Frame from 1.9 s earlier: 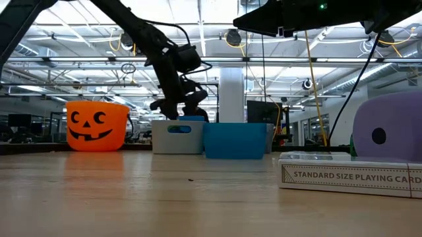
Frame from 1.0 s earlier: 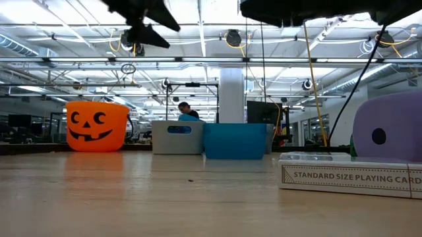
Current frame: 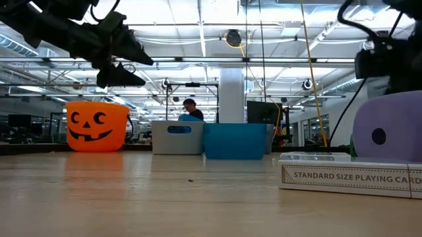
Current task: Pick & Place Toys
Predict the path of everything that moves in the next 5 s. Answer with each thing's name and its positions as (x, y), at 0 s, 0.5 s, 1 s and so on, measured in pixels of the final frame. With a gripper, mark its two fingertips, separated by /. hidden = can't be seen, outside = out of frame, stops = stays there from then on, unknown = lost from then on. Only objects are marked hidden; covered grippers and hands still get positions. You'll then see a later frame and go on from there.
white playing card box with blue end: hidden hidden hidden (353, 155) (353, 155) (357, 154) (362, 154) (358, 154) (352, 154) (345, 154) (337, 154)
robot's left gripper: (146, 83)/(154, 63) (144, 84)/(154, 66) (144, 84)/(154, 66) (144, 84)/(154, 66) (144, 84)/(154, 65) (144, 84)/(154, 66) (144, 84)/(154, 66) (144, 84)/(154, 66) (144, 88)/(155, 71) (150, 89)/(161, 71) (146, 45)/(146, 19)
robot's right gripper: (396, 130)/(385, 132) (414, 173)/(398, 167) (389, 165)/(390, 156) (373, 158)/(375, 156) (374, 147)/(377, 152) (371, 136)/(372, 137) (371, 149)/(368, 143) (367, 155)/(364, 146) (380, 170)/(379, 159) (350, 156)/(353, 147) (312, 132)/(316, 132)

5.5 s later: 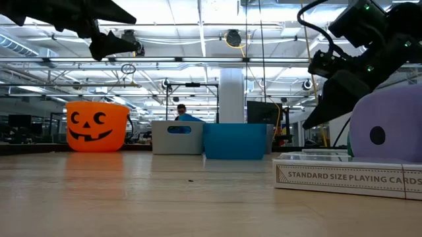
white playing card box with blue end: (330, 154) (330, 154) (324, 155) (315, 155) (310, 155) (307, 155) (306, 155) (305, 155) (304, 155) (297, 155) (296, 155)
robot's left gripper: (139, 48)/(137, 21) (139, 48)/(137, 21) (138, 49)/(137, 22) (138, 50)/(138, 24) (138, 50)/(138, 24) (138, 51)/(137, 24) (139, 55)/(140, 30) (143, 56)/(144, 30) stops
robot's right gripper: (298, 119)/(300, 119) (317, 130)/(317, 123) (322, 143)/(326, 140) (329, 156)/(328, 151) (318, 139)/(309, 130) (312, 145)/(302, 132) (318, 143)/(305, 132) (318, 131)/(298, 124) (316, 158)/(294, 145) (307, 154)/(297, 148) (301, 151)/(301, 151)

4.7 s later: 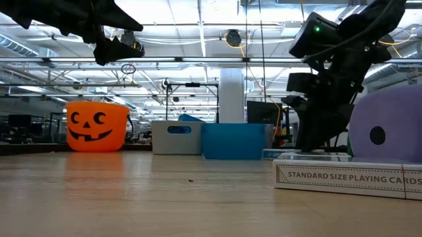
white playing card box with blue end: (294, 155) (297, 155) (298, 155) (298, 155) (283, 156) (268, 157) (264, 157) (266, 157) (270, 157) (290, 157) (304, 157)
robot's left gripper: (143, 54)/(144, 29) (143, 54)/(144, 29) (143, 54)/(144, 28) (152, 61)/(154, 35) (175, 81)/(179, 53) (186, 121)/(195, 94) (216, 129)/(230, 103) (217, 130)/(232, 106) (216, 133)/(231, 108) stops
robot's right gripper: (304, 152)/(301, 150) (300, 145)/(300, 145) (295, 107)/(295, 107) (305, 128)/(305, 128) (296, 142)/(296, 142) (291, 155)/(291, 155) (275, 128)/(275, 128) (315, 173)/(315, 173) (339, 183)/(339, 183) (322, 158)/(322, 158) (298, 129)/(298, 129)

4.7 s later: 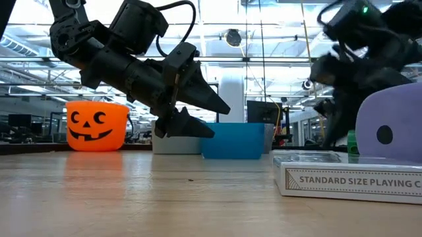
white playing card box with blue end: (303, 157) (305, 157) (282, 157) (280, 157) (277, 158) (276, 158) (274, 157) (277, 132) (279, 107) (267, 87) (247, 78)
white playing card box with dark end: (323, 160) (323, 160) (323, 160) (328, 161) (333, 163) stops
white standard size playing card box: (357, 179) (357, 179) (357, 179) (365, 185) (373, 190) stops
large purple die: (398, 125) (398, 125) (398, 125) (399, 125) (400, 125) (406, 124) stops
robot's left gripper: (215, 134)/(230, 110) (214, 136)/(229, 112) (213, 137)/(228, 114) (213, 137)/(228, 114) (213, 137)/(228, 114) (220, 128)/(234, 104) (220, 130)/(233, 105) (218, 132)/(232, 108) (218, 132)/(232, 109) (218, 132)/(232, 108) (213, 99)/(220, 70)
robot's right gripper: (314, 139)/(314, 139) (299, 143)/(299, 143) (306, 170)/(306, 170) (320, 179)/(320, 179) (277, 148)/(276, 148) (275, 132)/(263, 130) (282, 157)/(270, 147) (290, 166)/(276, 158) (281, 122)/(270, 122) (266, 76)/(261, 80) (247, 70)/(249, 74)

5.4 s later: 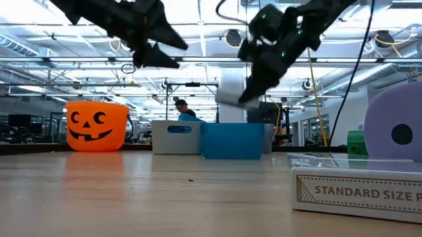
white playing card box with blue end: (237, 100) (233, 116) (235, 101) (247, 112) hidden hidden hidden hidden hidden hidden hidden
white playing card box with dark end: (333, 163) (333, 163) (333, 163) (333, 163) (333, 163) (333, 163) (333, 163) (333, 163) (313, 160) (306, 158) (306, 157)
large purple die: (406, 124) (406, 124) (406, 124) (406, 124) (406, 124) (406, 124) (404, 123) (396, 118) (384, 130) (383, 134) (384, 134)
green toy block: (361, 144) (361, 144) (361, 144) (361, 144) (361, 144) (361, 144) (361, 144) (361, 144) (346, 146) stops
robot's left gripper: (181, 67)/(189, 48) (174, 77)/(183, 61) (174, 77)/(183, 62) (174, 77)/(183, 62) (174, 77)/(183, 61) (174, 77)/(183, 61) (173, 78)/(183, 61) (172, 76)/(183, 57) stops
robot's right gripper: (239, 97)/(238, 99) (236, 119)/(235, 120) (234, 95)/(235, 95) (249, 105)/(254, 105) (245, 114)/(251, 114) (244, 102)/(248, 101) (276, 60)/(252, 76) (343, 125)/(289, 131) (307, 164)/(279, 149) (279, 115)/(272, 111) (291, 134)/(296, 132)

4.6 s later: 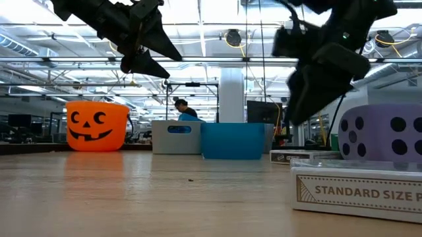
white playing card box with dark end: (306, 157) (306, 157) (307, 157) (305, 157) (300, 148) (274, 116) (252, 91) (249, 100) (246, 110) (244, 115) hidden
large purple die: (384, 134) (384, 134) (397, 134) (401, 135) stops
robot's right gripper: (286, 119)/(280, 116) (292, 138)/(292, 133) (315, 143)/(286, 134) (315, 159)/(287, 149) (316, 161)/(293, 155) (281, 121)/(266, 122) (236, 76)/(230, 78) (235, 86)/(239, 85) (241, 106)/(247, 106) (240, 112)/(248, 111) (235, 84)/(242, 85)

